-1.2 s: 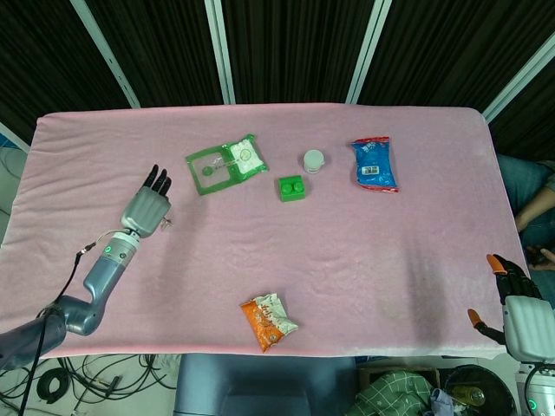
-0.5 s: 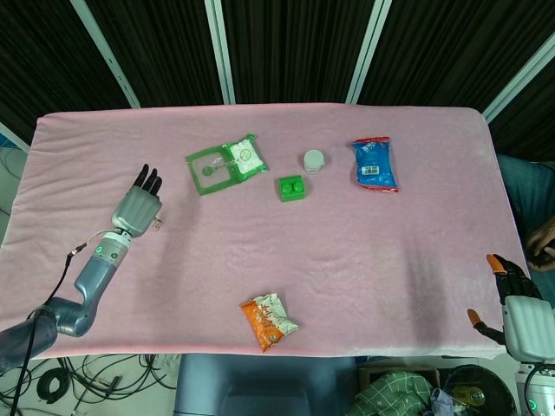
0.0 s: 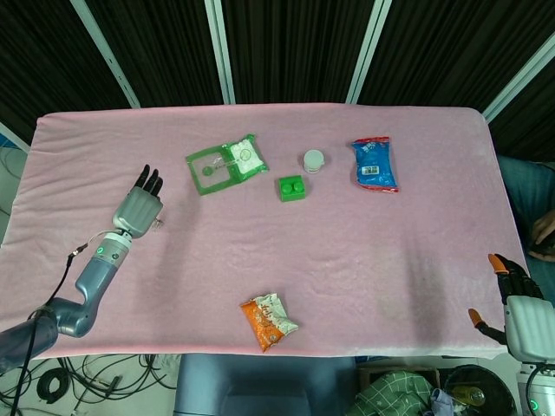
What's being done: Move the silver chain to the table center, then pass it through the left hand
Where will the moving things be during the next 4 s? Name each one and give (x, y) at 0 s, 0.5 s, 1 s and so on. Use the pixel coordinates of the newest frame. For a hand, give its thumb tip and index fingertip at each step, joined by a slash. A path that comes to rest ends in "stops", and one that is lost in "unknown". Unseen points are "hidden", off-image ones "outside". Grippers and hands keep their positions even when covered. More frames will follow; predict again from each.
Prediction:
silver chain: (152, 217) (150, 214) (171, 217) (198, 221) (241, 229) (265, 237) (264, 243) stops
left robot hand: (147, 212)/(156, 201) (145, 210)/(154, 198) (163, 212)/(172, 199) (187, 215)/(197, 202) (229, 223)/(239, 210) (252, 230)/(262, 217) (243, 242)/(258, 217) (195, 256)/(215, 209) (145, 260)/(160, 205)
right robot hand: (471, 309)/(490, 255) (472, 309)/(491, 255) (473, 309)/(492, 254) (474, 309)/(493, 254) (474, 309)/(493, 254) (473, 309)/(492, 255) (475, 309)/(495, 254) (478, 310)/(498, 254) (483, 311)/(501, 254)

